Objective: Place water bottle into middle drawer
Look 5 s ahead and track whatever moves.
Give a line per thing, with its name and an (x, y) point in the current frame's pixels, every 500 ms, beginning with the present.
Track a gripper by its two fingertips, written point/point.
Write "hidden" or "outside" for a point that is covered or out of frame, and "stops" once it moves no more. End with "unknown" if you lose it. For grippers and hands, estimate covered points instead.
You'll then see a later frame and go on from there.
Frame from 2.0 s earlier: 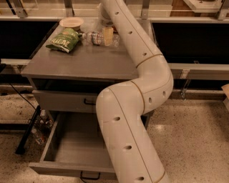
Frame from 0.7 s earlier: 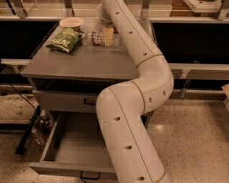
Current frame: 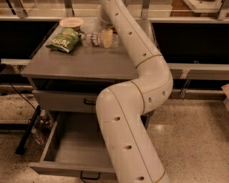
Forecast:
clear plastic water bottle: (101, 40) (101, 40) (101, 39) (101, 39) (101, 39) (101, 40) (101, 39) (102, 38) (108, 22) (114, 8) hidden
robot gripper: (107, 47)/(101, 26) (107, 50)/(99, 25) (106, 51)/(98, 25) (106, 52)/(98, 26) (106, 52)/(98, 27) (103, 48)/(100, 34) (102, 46)/(101, 35) (103, 44)/(102, 34) (110, 28)/(108, 18) (116, 16)/(114, 4) outside

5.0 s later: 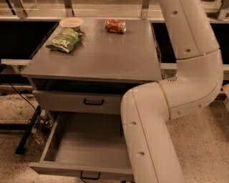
clear plastic water bottle: hidden hidden hidden hidden hidden hidden hidden (203, 11) (204, 11) (204, 11) (205, 7)
robot gripper: outside outside outside outside outside outside outside (201, 21)/(207, 4) (202, 20)/(208, 4) (202, 20)/(210, 4) (202, 16)/(213, 1)

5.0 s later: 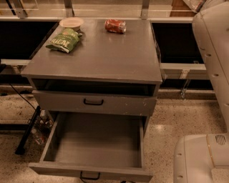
clear plastic water bottle: (205, 7) (217, 10) (222, 18) (222, 18) (223, 16) (226, 23) (227, 29) (227, 33) (225, 45) (224, 66) (222, 74)
robot gripper: (202, 16)/(213, 1) (213, 20)/(223, 4) (218, 28)/(228, 13) (218, 28)/(228, 13) (218, 26)/(228, 11) outside outside outside outside (223, 87)/(228, 71) (221, 86)/(228, 70)

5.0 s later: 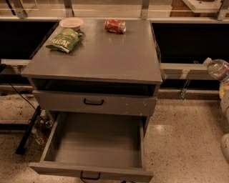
clear plastic water bottle: (222, 74) (216, 77) (201, 84) (193, 89) (194, 89) (178, 92) (161, 96) (159, 105) (159, 108) (155, 111) (142, 118)
robot gripper: (221, 86)/(228, 70) (214, 87)/(224, 69) (199, 94)/(208, 75) (191, 98)/(199, 79) (192, 97)/(200, 79) (177, 101)/(183, 83) (159, 104)/(164, 87) (158, 114)/(161, 96) (159, 118)/(160, 100) (154, 119)/(156, 102) (142, 126)/(143, 109)

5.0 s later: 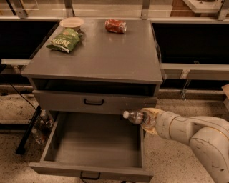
clear plastic water bottle: (142, 118) (131, 123) (128, 124) (113, 127) (104, 130) (104, 133) (103, 137) (103, 143) (103, 144) (102, 146) (101, 148)
robot gripper: (142, 126)/(143, 109) (132, 130)/(132, 114) (128, 132)/(128, 115) (114, 134)/(113, 119) (105, 137)/(104, 122) (105, 140)/(104, 125) (105, 143)/(104, 129) (106, 150)/(103, 135) (106, 152)/(103, 137) (104, 154)/(103, 139) (103, 155)/(102, 141)

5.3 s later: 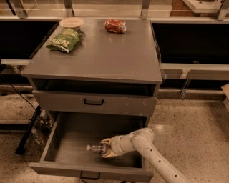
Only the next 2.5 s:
clear plastic water bottle: (100, 149) (99, 151) (99, 152) (99, 152) (99, 154) (101, 159)
robot gripper: (102, 156)/(101, 142) (102, 157)/(100, 144) (102, 158)/(100, 144) (102, 158)/(100, 144) (102, 160)/(100, 145) (106, 166)/(102, 138)

